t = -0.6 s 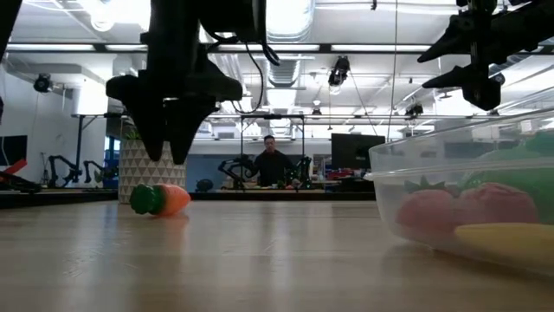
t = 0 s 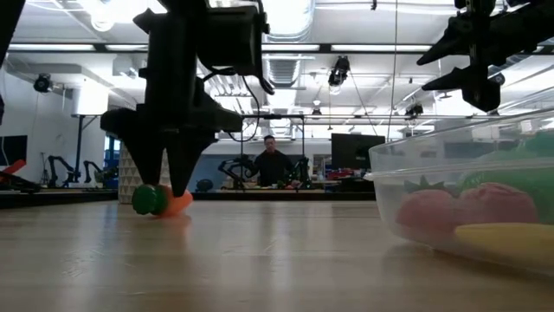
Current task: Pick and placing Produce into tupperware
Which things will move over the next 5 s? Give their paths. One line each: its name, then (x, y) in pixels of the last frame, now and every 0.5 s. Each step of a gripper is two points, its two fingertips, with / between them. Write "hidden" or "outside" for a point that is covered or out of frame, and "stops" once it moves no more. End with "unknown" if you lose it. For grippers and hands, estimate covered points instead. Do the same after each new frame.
orange toy carrot with green top: (162, 200) (234, 148) (305, 96) (397, 64) (504, 65) (494, 96) hidden hidden hidden hidden hidden
robot's left gripper: (159, 183)/(182, 184) (160, 194)/(177, 194) (245, 116)/(264, 101) (385, 38)/outside (502, 53)/outside (493, 67)/outside (480, 82)/(533, 13) outside outside outside outside
robot's right gripper: (417, 67)/(422, 89) (417, 67)/(422, 89) (416, 68)/(421, 90) (416, 68)/(422, 90) (416, 70)/(422, 91) (418, 73)/(424, 94) (418, 73)/(424, 94) (417, 12)/(419, 37) outside outside outside

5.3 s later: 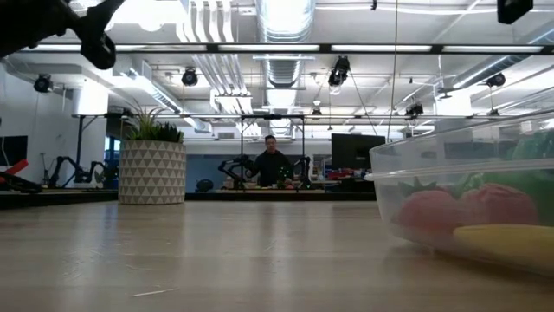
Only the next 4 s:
robot's left gripper: outside (117, 18)/outside (118, 26)/outside (120, 31)/outside (123, 38)/(102, 7) stops
robot's right gripper: outside outside (459, 25)/(439, 46) (457, 42)/(438, 60) stops

